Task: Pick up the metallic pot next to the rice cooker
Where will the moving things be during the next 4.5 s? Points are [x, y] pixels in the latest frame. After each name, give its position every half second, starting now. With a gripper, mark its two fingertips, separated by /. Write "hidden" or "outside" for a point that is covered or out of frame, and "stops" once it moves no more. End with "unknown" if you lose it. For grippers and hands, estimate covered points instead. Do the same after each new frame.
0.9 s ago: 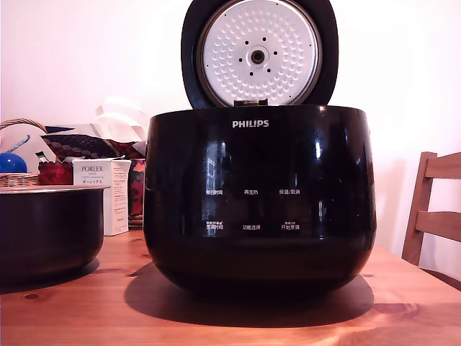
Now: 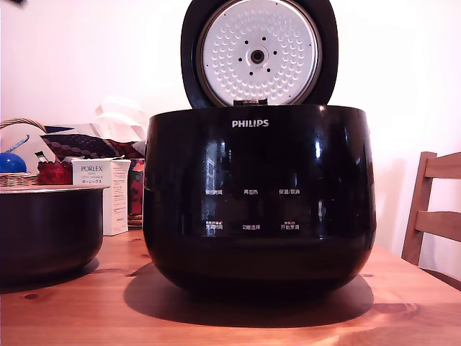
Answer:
dark metal pot: [35, 234] [35, 234] [35, 234] [35, 234] [35, 234] [35, 234] [34, 231] [31, 214] [27, 181] [20, 154]
black robot gripper: outside outside outside [10, 205]/[0, 205] [10, 206]/[0, 206] [5, 206]/[0, 206] [1, 201]/[0, 201] outside outside outside

